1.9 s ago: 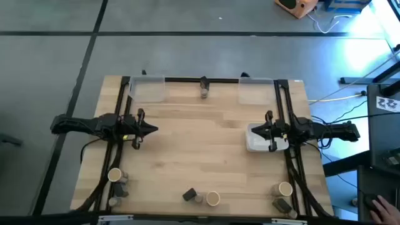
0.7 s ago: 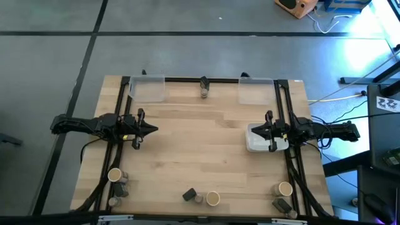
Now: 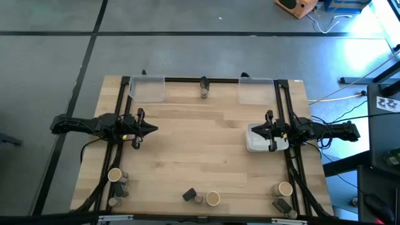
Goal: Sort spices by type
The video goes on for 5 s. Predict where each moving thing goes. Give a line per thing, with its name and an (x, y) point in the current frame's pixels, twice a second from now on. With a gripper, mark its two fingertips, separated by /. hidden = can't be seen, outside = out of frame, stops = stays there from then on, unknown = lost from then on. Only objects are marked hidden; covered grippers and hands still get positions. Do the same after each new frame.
robot's left gripper: (158, 128)/(158, 128) (156, 123)/(156, 123) (155, 117)/(155, 117) stops
robot's right gripper: (251, 130)/(251, 129) (255, 113)/(255, 112) (247, 106)/(248, 104) (228, 88)/(229, 87) (210, 86)/(211, 85) (204, 90)/(212, 84) (201, 92)/(210, 87) (201, 92)/(210, 87) (203, 91)/(208, 88) (206, 91)/(211, 87) (220, 83)/(225, 79)

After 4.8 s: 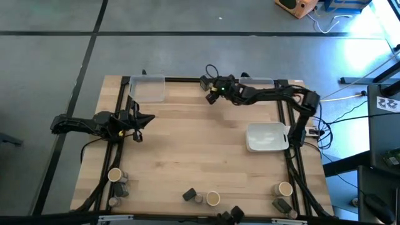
robot's right gripper: (211, 87)/(216, 82) (239, 81)/(245, 77) (246, 82)/(252, 80) (244, 85)/(250, 83) (242, 87)/(251, 84) (235, 82)/(244, 76) (223, 84)/(230, 76) (206, 82)/(213, 74) (204, 83)/(212, 75) (206, 83)/(212, 77) (208, 82)/(211, 78)

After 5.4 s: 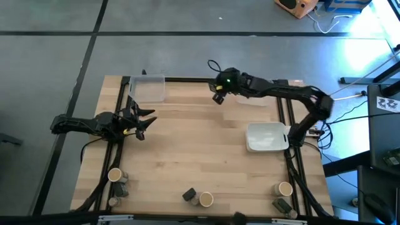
dark spice box: (212, 86) (231, 105) (250, 124) (254, 129) (253, 130) (253, 131) (253, 131) hidden hidden hidden hidden
robot's left gripper: (155, 111)/(156, 117) (155, 111)/(156, 117) (155, 111)/(156, 117) (155, 111)/(156, 117) (155, 111)/(156, 117) (155, 111)/(156, 117) (153, 112)/(154, 118) (162, 117)/(163, 124) (184, 134)/(183, 142) (204, 155)/(199, 170) (211, 182)/(204, 196)
robot's right gripper: (215, 87)/(218, 83) (238, 106)/(240, 101) (255, 125)/(257, 121) (259, 130)/(263, 127) (254, 132)/(258, 129) (253, 133)/(259, 128) (251, 132)/(259, 123) (243, 132)/(251, 122) stops

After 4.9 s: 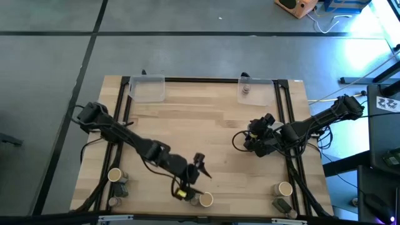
spice canister with tan lid: (206, 199) (206, 199) (206, 199) (206, 199) (206, 199) (206, 199) (206, 199) (207, 198) (207, 196) (206, 170) (187, 124)
robot's left gripper: (211, 178)/(204, 193) (212, 188)/(206, 202) (212, 192)/(206, 206) (214, 193)/(208, 207) (215, 193)/(208, 209) (213, 192)/(205, 210) (213, 191)/(205, 209) (214, 192)/(207, 210) (213, 193)/(209, 205) (216, 171)/(214, 185) (190, 113)/(194, 126)

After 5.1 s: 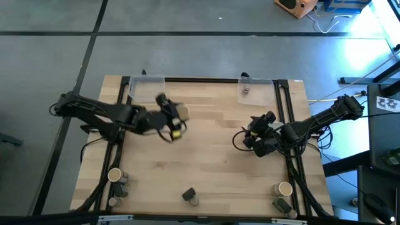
spice canister with tan lid: (182, 113) (161, 84) (152, 77) hidden hidden hidden hidden hidden (146, 81) hidden (146, 81)
robot's left gripper: (183, 104)/(189, 116) (157, 78)/(166, 86) (148, 71)/(158, 76) (144, 72)/(154, 76) (141, 75)/(151, 78) (141, 75)/(151, 78) (139, 74)/(150, 77) (139, 72)/(149, 76) (138, 70)/(149, 75) (168, 86)/(175, 95) (181, 104)/(184, 114)
robot's right gripper: (242, 127)/(251, 117) (240, 122)/(250, 113) (240, 116)/(251, 108) (242, 109)/(253, 103) (242, 109)/(253, 103) (241, 110)/(253, 103) (241, 111)/(253, 104) (241, 111)/(253, 104) (241, 110)/(253, 104) (241, 111)/(252, 104) (239, 112)/(250, 105)

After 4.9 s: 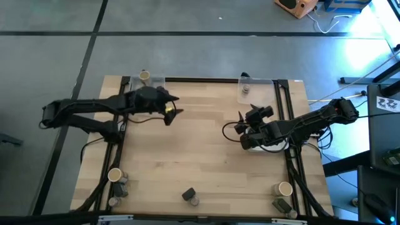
robot's left gripper: (179, 99)/(183, 110) (183, 124)/(184, 136) (183, 141)/(183, 155) (180, 142)/(179, 156) (164, 142)/(166, 159) (141, 149)/(146, 166) (127, 153)/(133, 169) (121, 159)/(130, 174) (114, 165)/(123, 180) (111, 164)/(120, 180) (109, 165)/(118, 180)

